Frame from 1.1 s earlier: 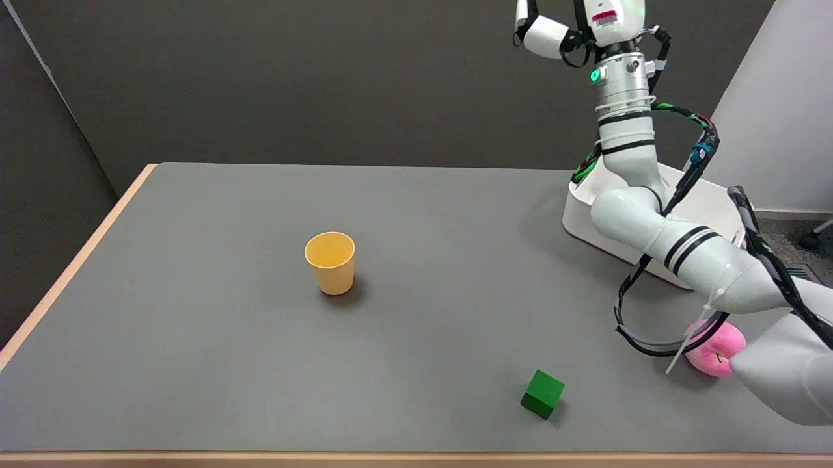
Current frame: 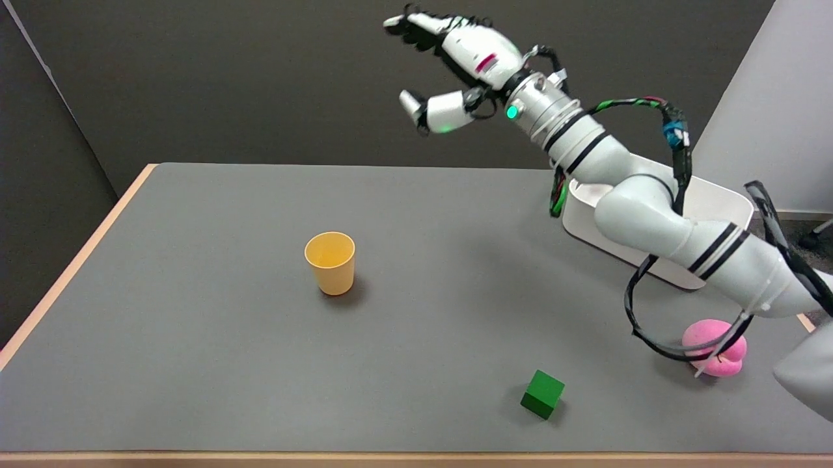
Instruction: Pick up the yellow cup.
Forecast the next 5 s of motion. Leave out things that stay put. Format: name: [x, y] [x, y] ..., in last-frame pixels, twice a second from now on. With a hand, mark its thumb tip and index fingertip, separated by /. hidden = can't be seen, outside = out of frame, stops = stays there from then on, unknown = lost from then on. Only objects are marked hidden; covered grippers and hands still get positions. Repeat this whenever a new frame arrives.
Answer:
five-fingered robot hand: [402, 95]/[385, 23] [359, 177]/[324, 103] [331, 243]/[289, 177] [320, 253]/[279, 192] [308, 264]/[269, 208] [336, 272]/[298, 221] [348, 272]/[308, 224] [349, 275]/[315, 232] [351, 278]/[321, 241] [350, 274]/[328, 245] [347, 261]/[336, 243]

